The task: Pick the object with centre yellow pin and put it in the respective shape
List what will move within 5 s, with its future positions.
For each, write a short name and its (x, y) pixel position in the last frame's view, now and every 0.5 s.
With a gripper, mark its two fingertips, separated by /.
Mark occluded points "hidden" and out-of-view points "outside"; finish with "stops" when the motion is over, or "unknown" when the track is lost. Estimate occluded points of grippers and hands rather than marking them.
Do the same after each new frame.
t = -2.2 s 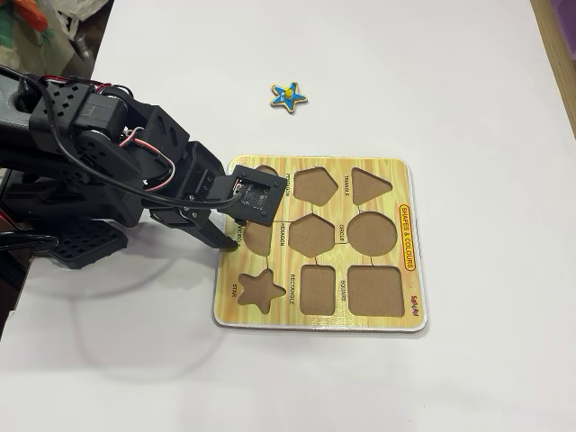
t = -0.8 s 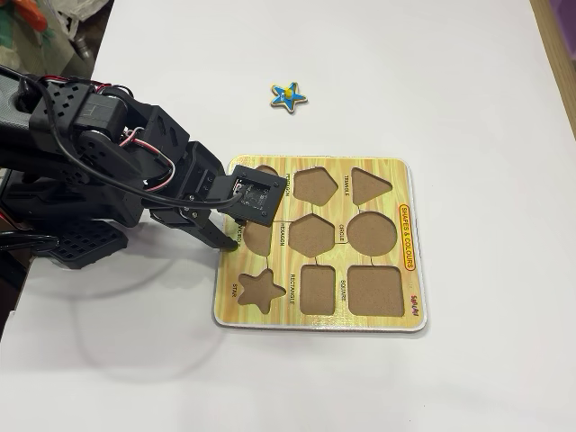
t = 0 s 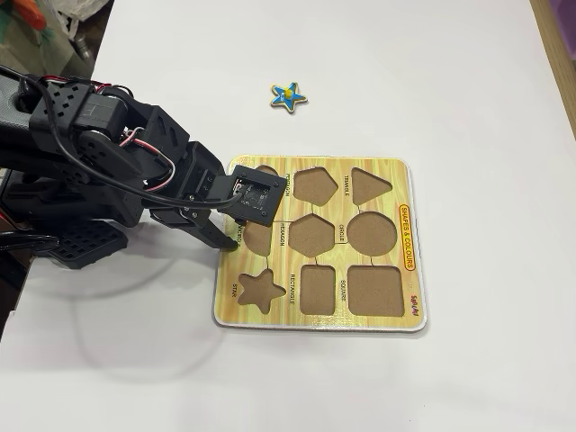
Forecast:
gripper: (235, 232)/(228, 249) (235, 232)/(228, 249) (235, 232)/(228, 249) (235, 232)/(228, 249) (236, 232)/(228, 249) (236, 227)/(228, 244) (248, 219)/(241, 237) (271, 175)/(265, 193) (276, 128)/(271, 144) (289, 102)/(287, 119) (291, 86)/(291, 102)

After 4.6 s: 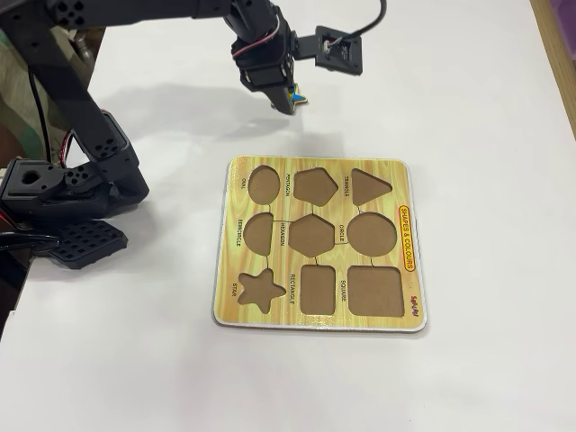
gripper: (290, 97)/(288, 114) (295, 81)/(294, 98) (304, 77)/(304, 93) (295, 93)/(294, 108) (289, 88)/(289, 104) (285, 86)/(286, 101) (287, 86)/(288, 101) (282, 93)/(283, 108) (285, 90)/(286, 106) (293, 82)/(295, 98) (288, 90)/(288, 97)

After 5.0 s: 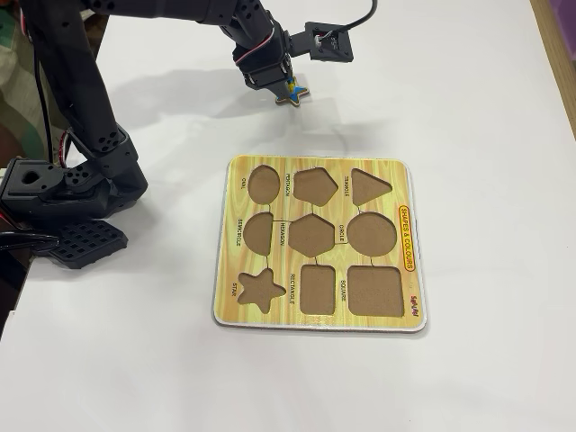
blue star piece with yellow pin: (291, 91) (291, 91) (291, 91) (291, 91) (295, 89) (295, 89) (310, 100) (314, 104) stops
gripper: (288, 90)/(288, 97) (288, 90)/(288, 97) (288, 90)/(288, 97) (288, 90)/(288, 97) (295, 87)/(295, 94) (296, 87)/(296, 93) (308, 99)/(309, 105) (326, 117)/(327, 123) (317, 83)/(319, 89) (323, 94)/(325, 100) (327, 104)/(328, 110)

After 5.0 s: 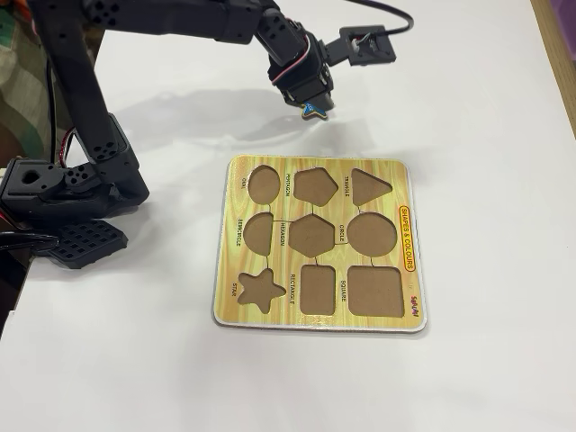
blue star piece with yellow pin: (314, 104) (311, 102) (309, 99) (308, 98) (308, 98) (308, 98) (308, 98) (308, 98) (317, 124) (331, 169) (315, 233)
gripper: (327, 104)/(328, 110) (322, 93)/(325, 106) (315, 87)/(320, 101) (312, 85)/(317, 98) (309, 100)/(313, 113) (308, 100)/(311, 106) (308, 100)/(310, 105) (309, 100)/(310, 104) (317, 105)/(318, 109) (342, 158)/(344, 163) (318, 237)/(319, 242)

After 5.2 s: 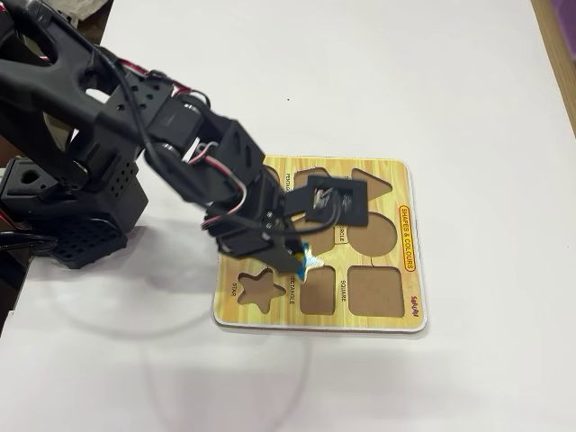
blue star piece with yellow pin: (301, 262) (271, 282) (255, 279) (258, 282) (262, 288) stops
gripper: (308, 259)/(307, 265) (274, 280)/(272, 286) (264, 278)/(264, 283) (272, 281)/(272, 286) (272, 288)/(271, 293) (272, 289)/(272, 294) (272, 289)/(272, 294) (269, 289)/(269, 294) (269, 289)/(269, 294) (276, 271)/(277, 286) (294, 220)/(295, 235)

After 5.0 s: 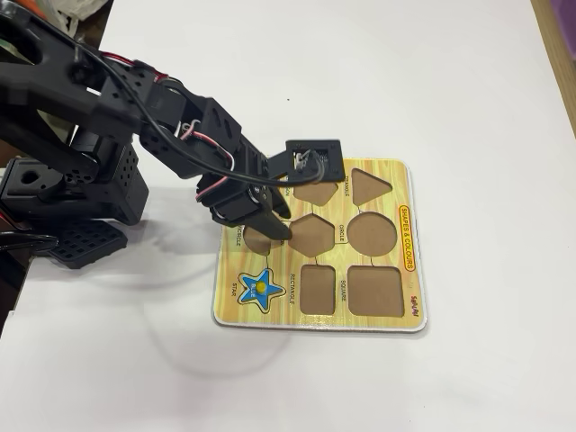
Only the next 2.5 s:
gripper: (294, 220)/(295, 235) (306, 196)/(302, 213) (311, 184)/(306, 203) (254, 215)/(248, 231) (230, 221)/(224, 235) (230, 221)/(223, 235)

